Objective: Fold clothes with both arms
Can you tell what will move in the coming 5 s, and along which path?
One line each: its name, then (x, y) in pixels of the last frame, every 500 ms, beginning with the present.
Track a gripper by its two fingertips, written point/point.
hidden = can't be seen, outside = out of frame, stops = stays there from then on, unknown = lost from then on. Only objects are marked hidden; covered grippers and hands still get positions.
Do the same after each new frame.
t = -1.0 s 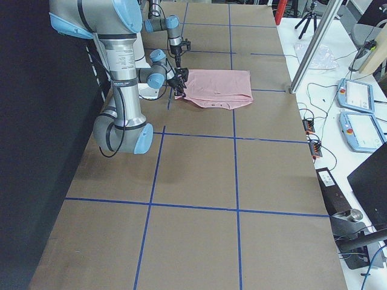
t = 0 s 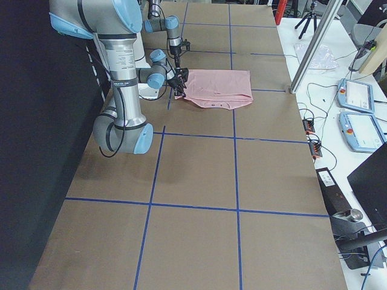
pink cloth garment: (218, 88) (216, 88) (209, 86) (202, 83) (205, 85) (208, 86) stops
robot's left gripper: (180, 72)/(179, 74) (179, 73)/(179, 73) (176, 65)/(176, 65) (168, 48)/(168, 48) (183, 50)/(183, 50) (205, 55)/(205, 55) (231, 53)/(230, 56) (236, 44)/(234, 51) (233, 38)/(230, 44) (237, 14)/(231, 21) outside
robot's right gripper: (185, 97)/(185, 97) (185, 97)/(185, 97) (184, 92)/(184, 92) (178, 80)/(178, 81) (188, 81)/(188, 81) (209, 85)/(209, 85) (239, 92)/(239, 95) (253, 89)/(254, 99) (252, 88)/(253, 98) (252, 104)/(258, 115) (247, 147)/(256, 163)

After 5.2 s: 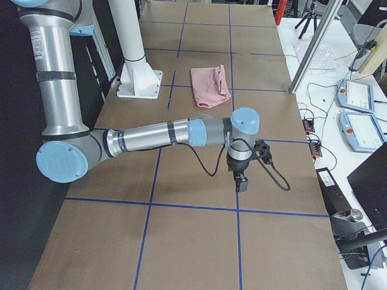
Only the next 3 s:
robot's left gripper: outside outside outside/(214, 0) stops
robot's right gripper: (232, 170)/(239, 189) (210, 192)/(212, 214) (208, 189)/(209, 211) stops

